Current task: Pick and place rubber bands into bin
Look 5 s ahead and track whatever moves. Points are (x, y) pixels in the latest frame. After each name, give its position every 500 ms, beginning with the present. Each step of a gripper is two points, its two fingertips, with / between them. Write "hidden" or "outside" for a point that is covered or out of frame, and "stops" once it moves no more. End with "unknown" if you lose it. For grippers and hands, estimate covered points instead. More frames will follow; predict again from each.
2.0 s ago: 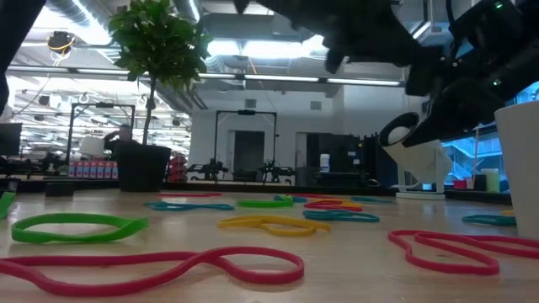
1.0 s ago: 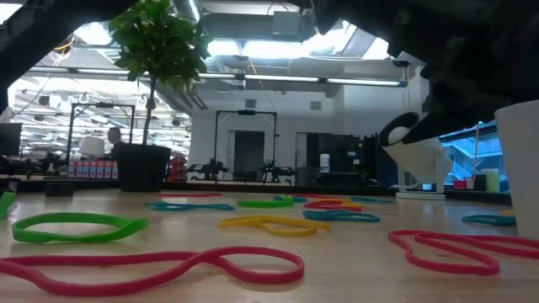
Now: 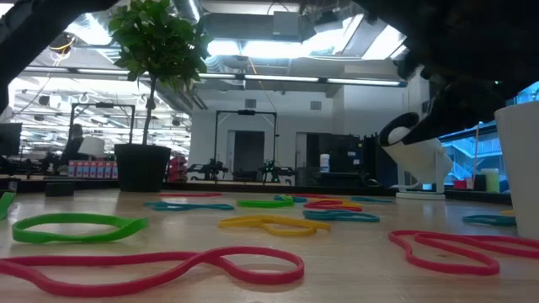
red rubber band: (312, 196) (312, 196) (312, 196) (312, 196) (312, 196) (312, 196) (312, 196) (312, 196) (312, 196) (313, 196) (321, 179)
robot's left gripper: (529, 71)/outside (410, 93)/(413, 90) (329, 125)/(329, 125) (218, 120)/(218, 120) (193, 114)/(193, 114) (191, 116)/(191, 116) stops
robot's right gripper: (402, 142)/(402, 142) (404, 144)/(404, 144) (405, 146)/(405, 146) (399, 137)/(399, 137) (356, 93)/(357, 95) (313, 143)/(315, 143) (312, 181)/(314, 181) (308, 185)/(311, 185) (306, 190)/(315, 189) (321, 204)/(325, 203) (317, 177)/(317, 177)

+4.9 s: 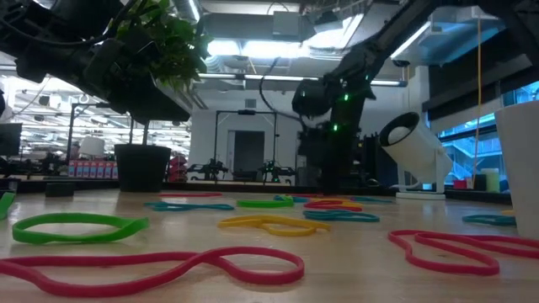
red rubber band: (317, 195) (340, 116) (430, 86) (485, 84) hidden hidden hidden hidden hidden hidden hidden
robot's right gripper: (324, 194)/(324, 194) (333, 107)/(334, 107) (419, 70)/(419, 70) (501, 73)/(501, 73) outside outside outside outside outside outside (377, 126)/(377, 126)

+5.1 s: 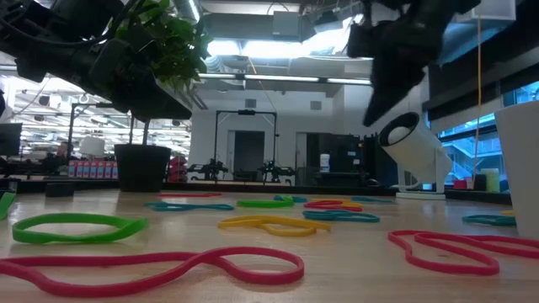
teal rubber band: (189, 206) (189, 206) (189, 206) (189, 206) (189, 206) (189, 206) (189, 206) (189, 206) (189, 206) (189, 206) (202, 191)
robot's left gripper: (191, 116)/(191, 116) (191, 116)/(191, 116) (191, 116)/(191, 116) (191, 116)/(191, 116) (191, 116)/(191, 116) (192, 114)/(192, 114) (195, 111)/(195, 111) (218, 99)/(218, 99) (221, 141)/(220, 140) (190, 207)/(186, 210) (186, 217)/(186, 217)
robot's right gripper: (363, 125)/(363, 125) (323, 126)/(323, 126) (315, 139)/(315, 139) (314, 144)/(314, 144) (315, 144)/(315, 144) (319, 153)/(319, 153) (361, 158)/(361, 158) (384, 120)/(384, 120) (389, 127)/(389, 127) stops

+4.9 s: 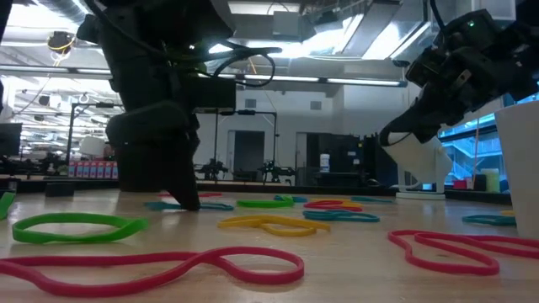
teal rubber band: (189, 206) (255, 130) (335, 55) (457, 43) hidden hidden hidden hidden hidden hidden hidden
robot's left gripper: (181, 225)/(181, 226) (245, 136)/(245, 136) (366, 6)/(366, 5) outside outside outside (411, 87)/(418, 84) (306, 147)/(306, 147) (206, 109)/(206, 109) (187, 94)/(187, 94) (188, 95)/(188, 95)
robot's right gripper: (389, 128)/(389, 128) (389, 128)/(389, 128) (388, 129)/(388, 129) (387, 130)/(387, 130) (387, 131)/(387, 132) (388, 131)/(387, 132) (391, 136)/(391, 137) (396, 143)/(395, 143) (376, 123)/(376, 124) (315, 123)/(315, 124) (276, 162)/(277, 162)

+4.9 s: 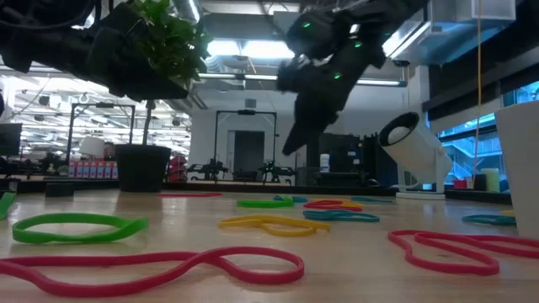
green rubber band: (265, 203) (265, 203) (265, 203) (280, 180) (304, 141) (328, 102) (415, 57) hidden hidden hidden hidden
robot's right gripper: (283, 154)/(284, 154) (268, 189)/(268, 189) (266, 188)/(266, 188) (265, 210)/(264, 208) (265, 208)/(265, 208) (301, 120)/(301, 120) (401, 47)/(401, 47) outside outside outside outside

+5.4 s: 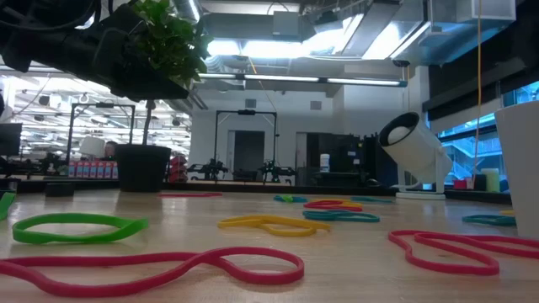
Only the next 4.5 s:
robot's left gripper: (188, 95)/(188, 95) (188, 95)/(188, 95) (188, 95)/(188, 95) (188, 95)/(188, 95) (188, 93)/(188, 93) (107, 120)/(106, 119) outside outside outside (22, 138)/(22, 138)
robot's right gripper: outside outside (537, 97)/(527, 104) (375, 103)/(375, 104) (353, 146)/(353, 146) (371, 139)/(371, 139) (377, 136)/(376, 136) (378, 135)/(377, 135) (378, 136)/(378, 136) (380, 141)/(380, 141)

